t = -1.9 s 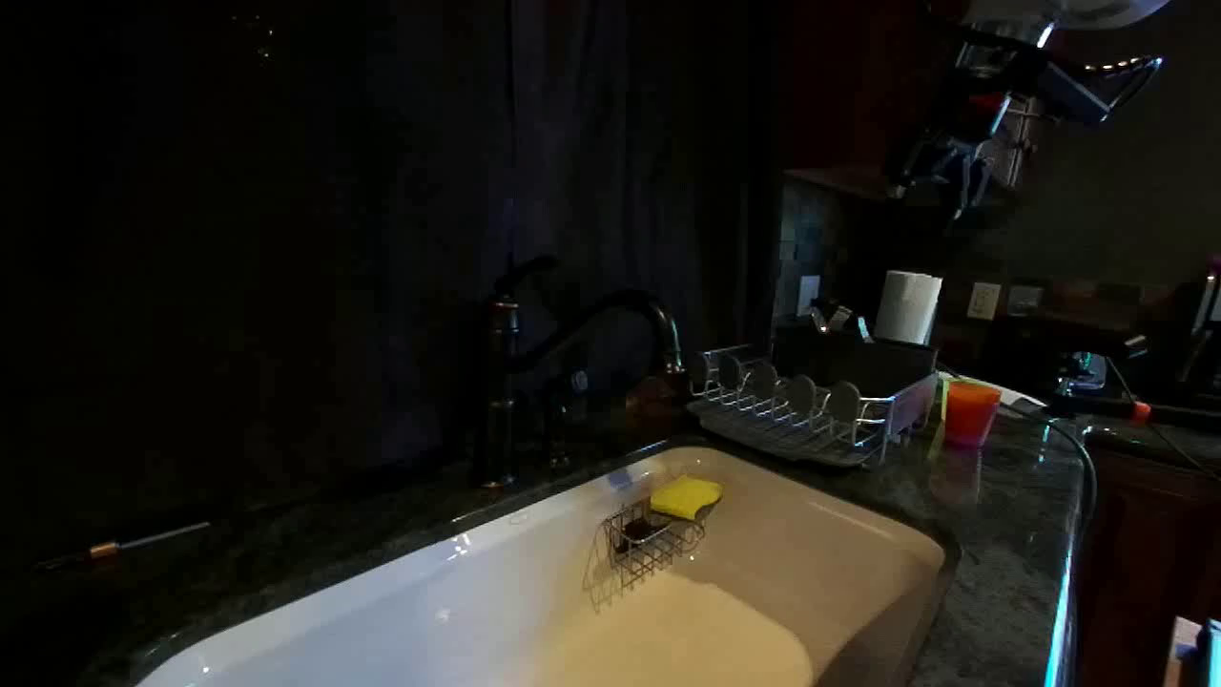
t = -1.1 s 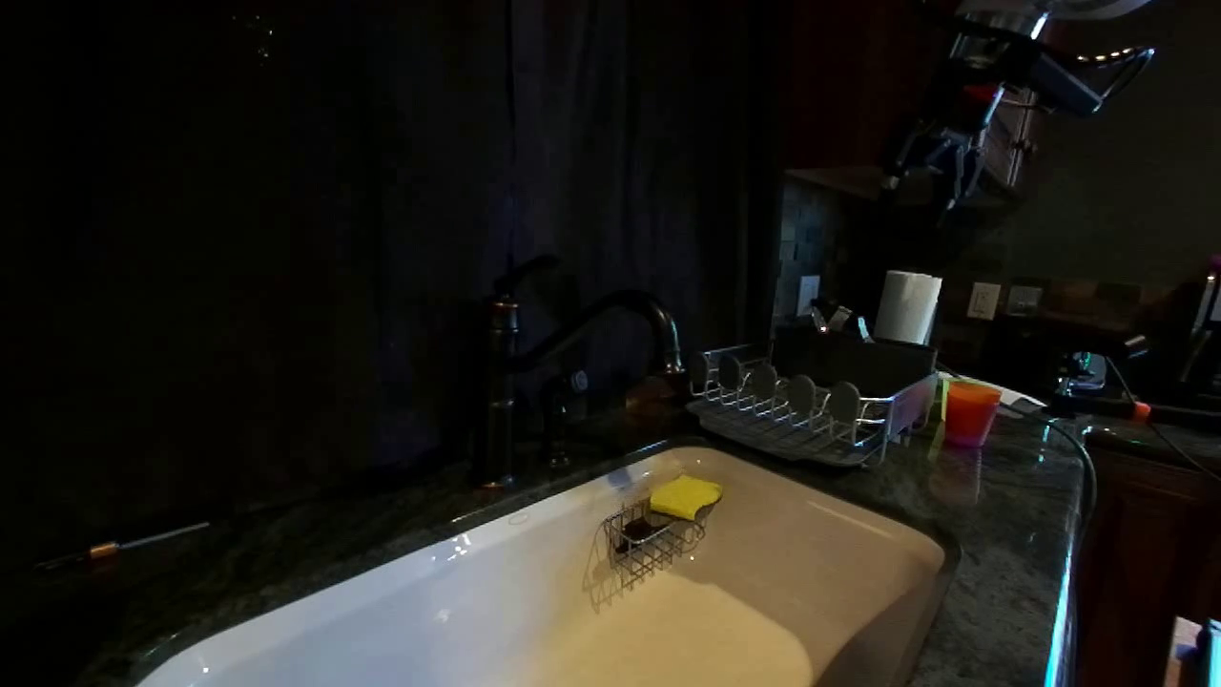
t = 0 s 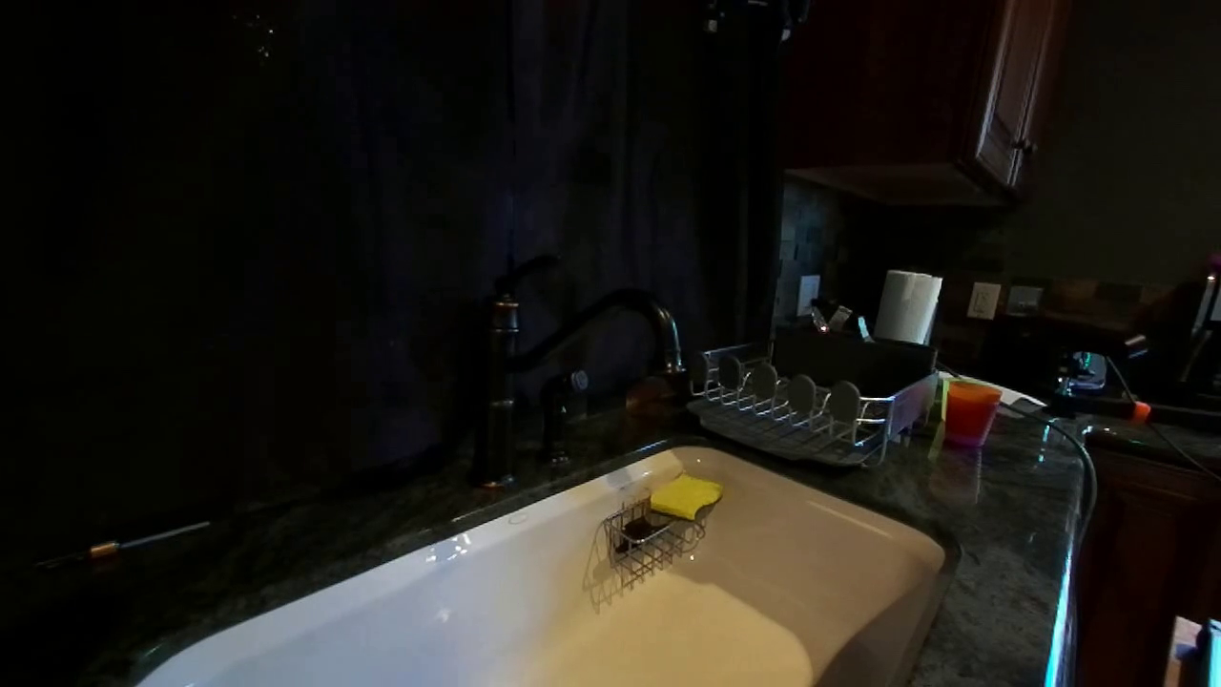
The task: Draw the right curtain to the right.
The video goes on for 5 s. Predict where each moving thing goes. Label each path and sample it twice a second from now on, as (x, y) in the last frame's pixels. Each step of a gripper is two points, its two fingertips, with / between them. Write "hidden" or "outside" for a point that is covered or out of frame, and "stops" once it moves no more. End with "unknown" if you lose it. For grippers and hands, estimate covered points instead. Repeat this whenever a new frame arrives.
robot gripper: (710, 40)/(780, 52) outside outside outside outside outside outside outside outside outside (504, 11)/(555, 19)

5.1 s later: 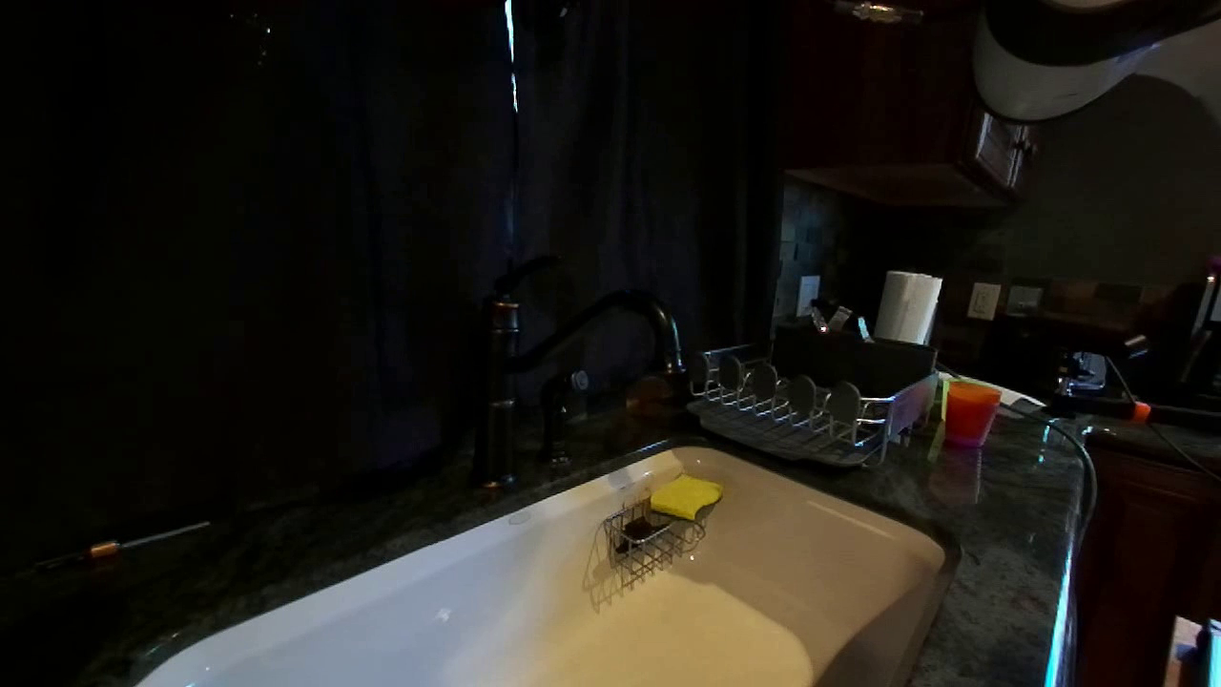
dark curtain panel: (645, 195) (645, 195) (645, 195) (649, 195) (656, 197) (683, 196) (711, 185) (719, 175) stops
robot gripper: (504, 11)/(555, 19) (501, 23)/(551, 29) (498, 34)/(547, 38) (524, 32)/(545, 36) (567, 29)/(572, 32) (654, 10)/(659, 14) (734, 7)/(740, 11) (792, 15)/(798, 18) (813, 11)/(818, 15) stops

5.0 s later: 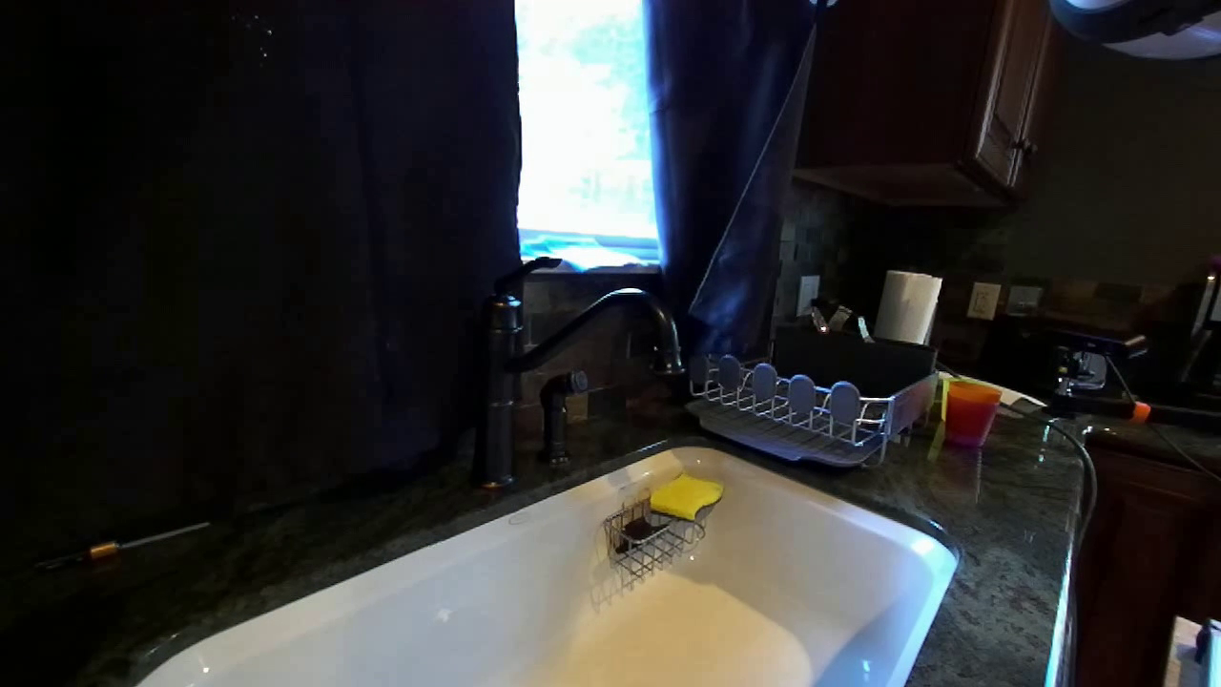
dark curtain panel: (725, 174) (741, 172) (756, 171) (772, 171) (782, 175) (768, 173) (758, 172) (740, 175) (735, 172) (741, 172) (755, 169)
robot gripper: (813, 11)/(818, 15) (830, 22)/(835, 26) (847, 33)/(853, 37) (862, 41)/(868, 45) (867, 37)/(873, 41) (848, 46)/(854, 50) (832, 50)/(838, 53) (777, 30)/(782, 34) (763, 42)/(768, 46) (775, 60)/(781, 64) (792, 66)/(798, 71)

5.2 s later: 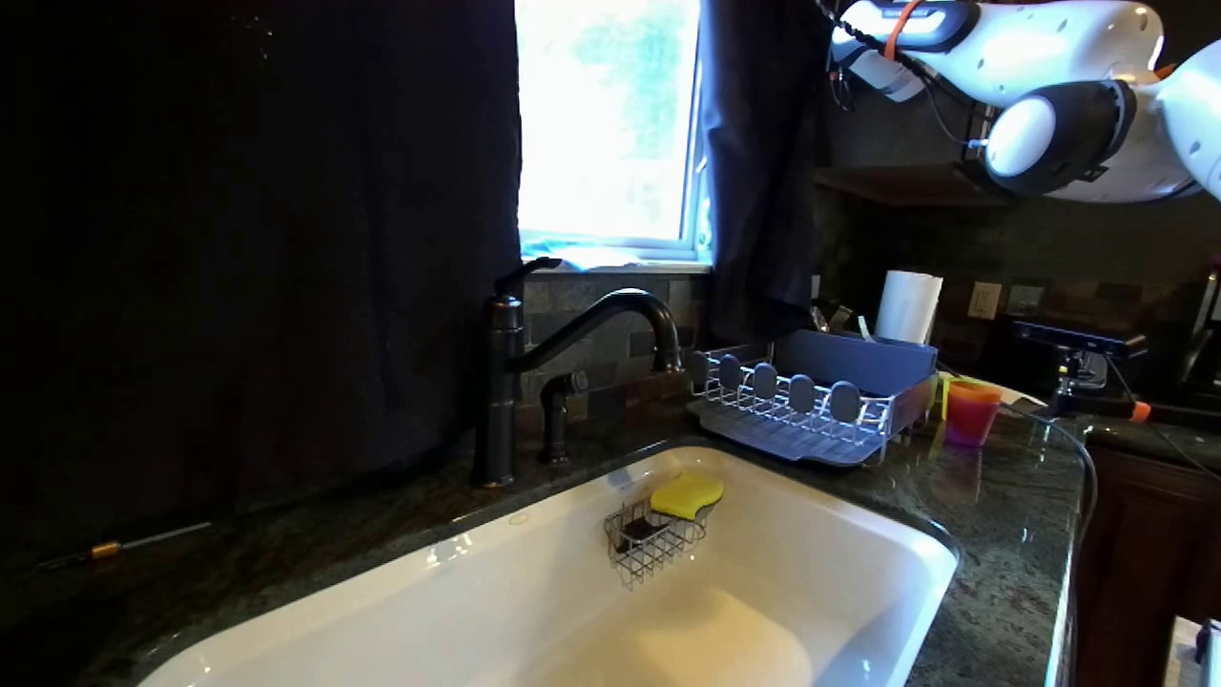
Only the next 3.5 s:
dark curtain panel: (761, 168) (755, 170) (740, 176) stops
robot gripper: (799, 65)/(805, 71) (785, 49)/(797, 89) (767, 42)/(788, 101) (776, 17)/(807, 62) (783, 7)/(837, 42) (780, 8)/(841, 38) (782, 19)/(847, 43) (782, 29)/(851, 46)

